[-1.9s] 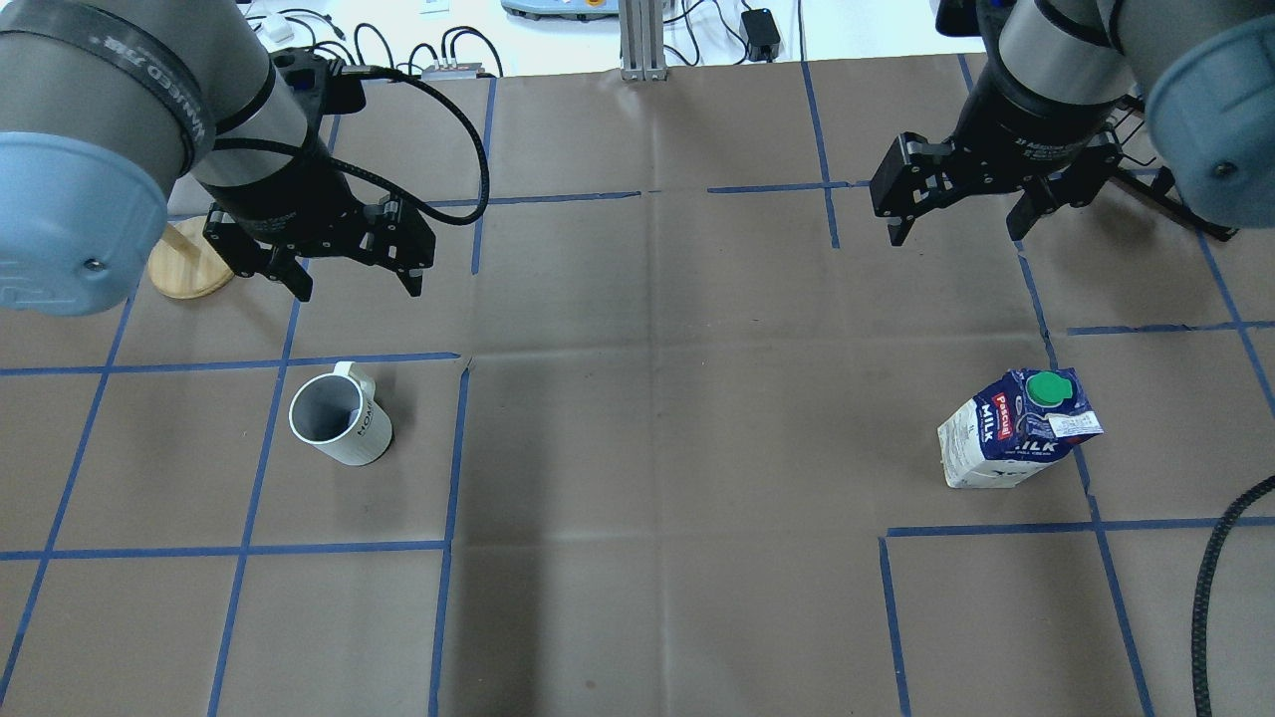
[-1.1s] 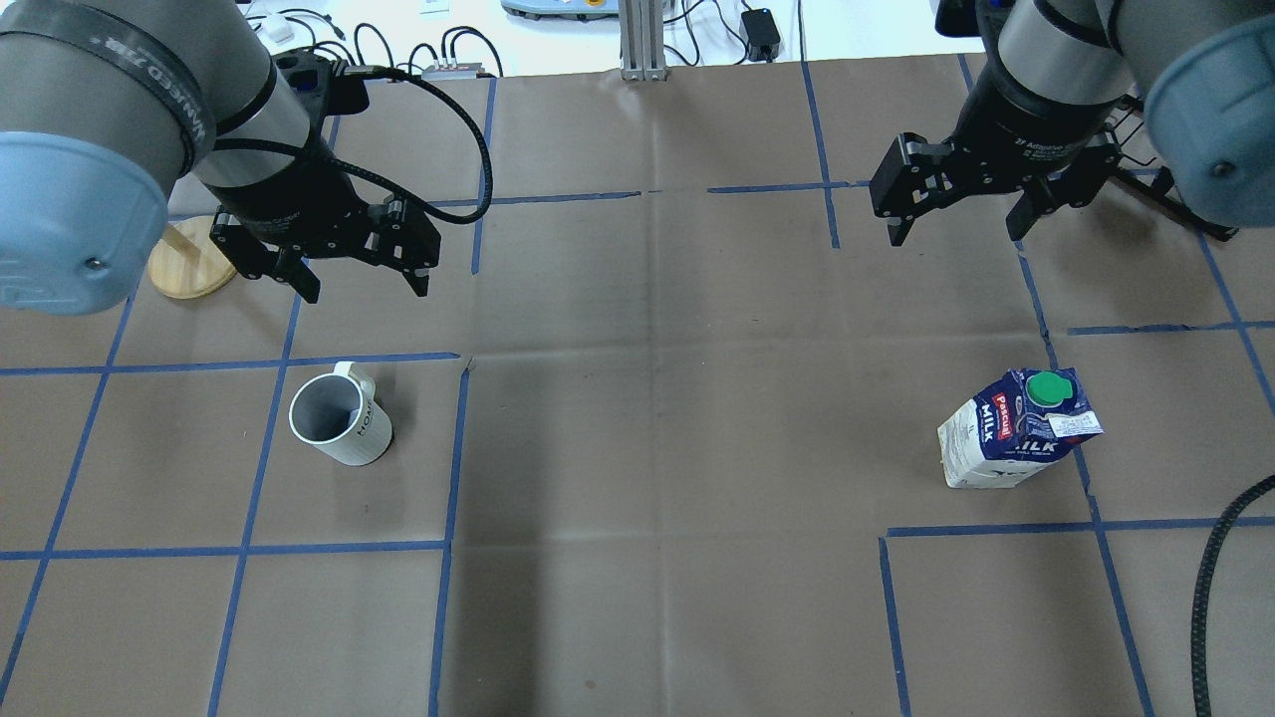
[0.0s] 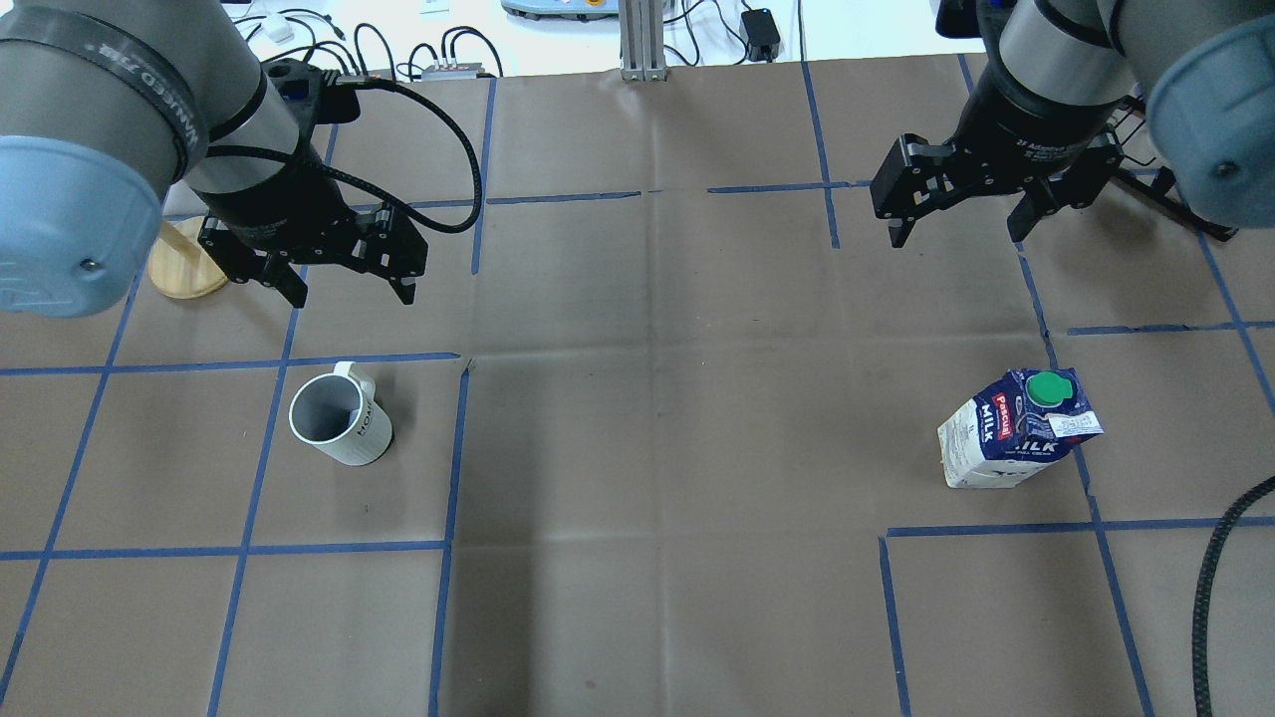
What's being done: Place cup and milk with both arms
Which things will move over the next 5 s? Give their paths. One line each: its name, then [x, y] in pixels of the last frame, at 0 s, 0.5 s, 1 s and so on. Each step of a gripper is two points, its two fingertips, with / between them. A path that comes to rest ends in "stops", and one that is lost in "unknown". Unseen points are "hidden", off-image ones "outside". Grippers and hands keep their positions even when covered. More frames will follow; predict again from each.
white mug: [341, 414] [341, 414] [341, 414] [341, 414] [341, 414] [340, 410] [338, 394] [347, 372] [466, 281] [560, 221] [603, 205]
robot's left gripper: [306, 299]/[405, 295] [240, 330]/[330, 337] [228, 403]/[311, 404] [258, 394]/[333, 395] [264, 393]/[335, 395] [274, 411]/[332, 412] [295, 426]/[303, 426] [307, 378]/[311, 377] [423, 278]/[426, 278] [538, 218]/[541, 218] [571, 210]/[575, 210]

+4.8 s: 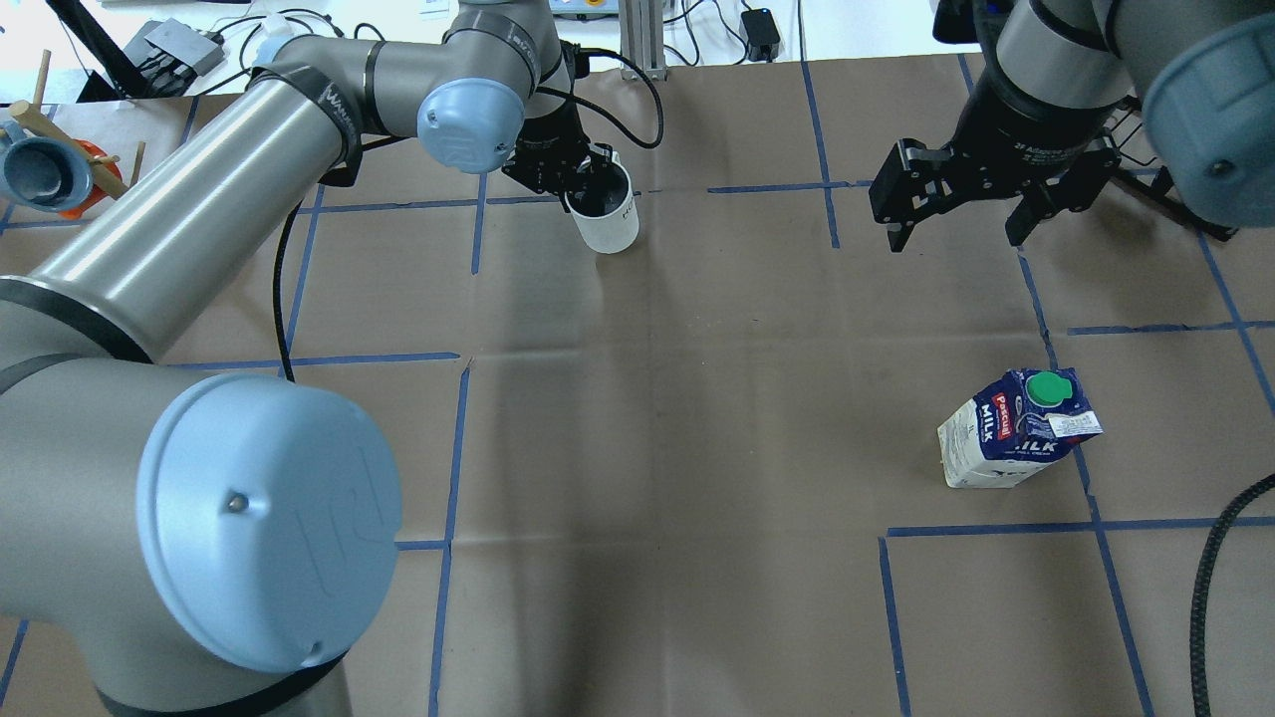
robot's left gripper: [567, 205]/[570, 205] [573, 215]/[577, 215] [575, 219]/[579, 219] [564, 220]/[586, 219] [523, 188]/[592, 185] [440, 169]/[535, 165] [306, 273]/[418, 261] [281, 292]/[390, 274] [279, 286]/[387, 268] stops
robot's right gripper: [899, 241]/[1007, 236] [899, 241]/[1007, 237] [899, 255]/[1006, 250] [939, 257]/[1044, 247] [1021, 279]/[1127, 268] [1017, 312]/[1117, 302] [1004, 351]/[1098, 342] [988, 406]/[1077, 400] [1001, 425]/[1088, 425] [1012, 407]/[1079, 406] [1023, 396]/[1081, 395]

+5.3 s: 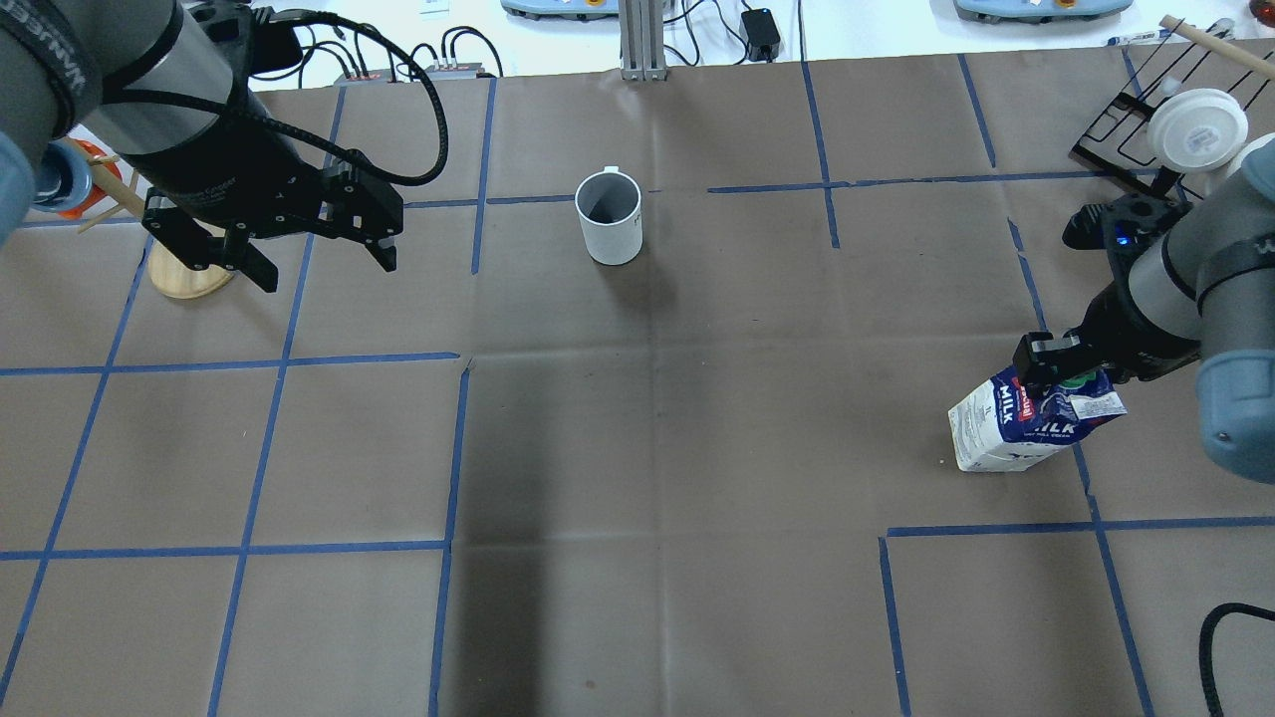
blue and white milk carton: [1034, 414] [1007, 348] [921, 253] [822, 200] [712, 187] [689, 187] stops
robot's right gripper: [1030, 386]/[1084, 385] [1059, 313]/[1115, 310] [963, 223]/[1015, 218] [776, 145]/[823, 139] [688, 147]/[730, 142] [678, 153]/[720, 151] [658, 150]/[720, 147] [667, 122]/[748, 115] [764, 118]/[856, 107] [862, 194]/[964, 189] [879, 264]/[982, 264]

